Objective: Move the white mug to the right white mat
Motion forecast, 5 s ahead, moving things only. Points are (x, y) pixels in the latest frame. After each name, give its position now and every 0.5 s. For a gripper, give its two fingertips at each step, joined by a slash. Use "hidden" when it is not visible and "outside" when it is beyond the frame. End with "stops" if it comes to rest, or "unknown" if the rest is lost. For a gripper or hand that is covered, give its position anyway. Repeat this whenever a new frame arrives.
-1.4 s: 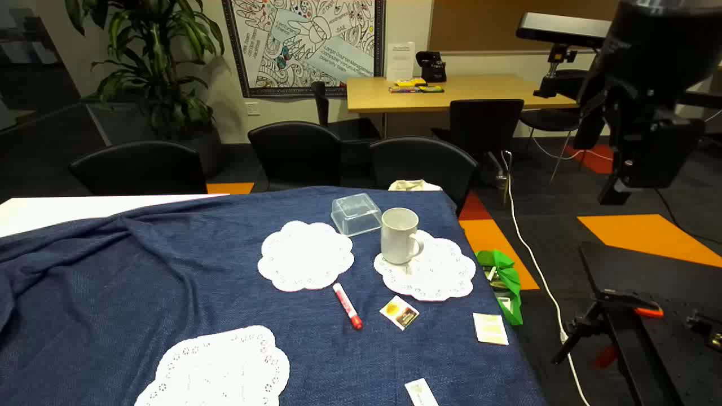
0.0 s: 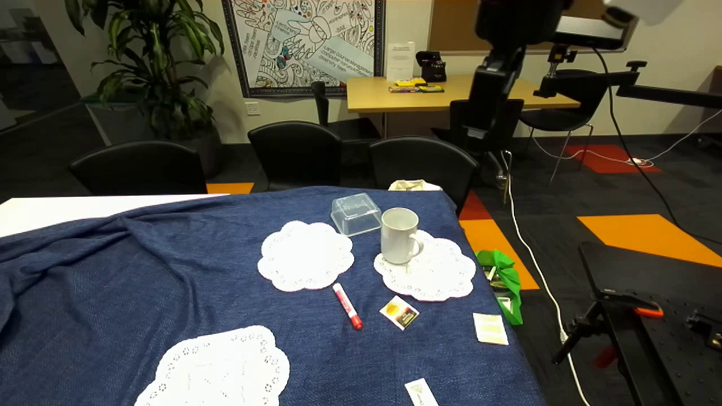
gripper: (488, 114)/(470, 149) (430, 145)/(397, 168) (419, 177)/(384, 194) (423, 193)/(390, 209) (421, 193)/(388, 209) (404, 199)/(370, 211) (393, 213)/(360, 224) (392, 222)/(360, 233) (389, 229)/(367, 237) (382, 234)/(378, 235) (379, 234)/(376, 235)

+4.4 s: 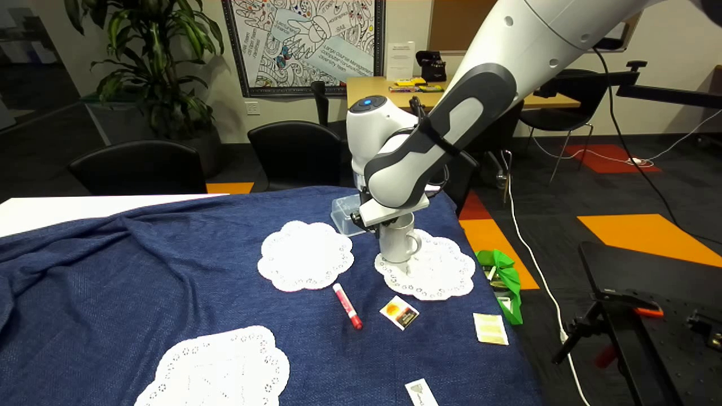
white mug: (398, 235) (396, 233) (386, 226) (369, 219) (343, 217) (338, 224) (333, 232) (333, 236) stops
gripper: (383, 233)/(376, 235) (381, 234)/(377, 235) (370, 227)/(366, 228) (351, 221)/(348, 222) (327, 219)/(323, 220) (316, 226)/(312, 228) (317, 233)/(313, 235) (320, 233)/(311, 238) (324, 221)/(297, 235) (328, 202)/(296, 219) (357, 188)/(325, 206)

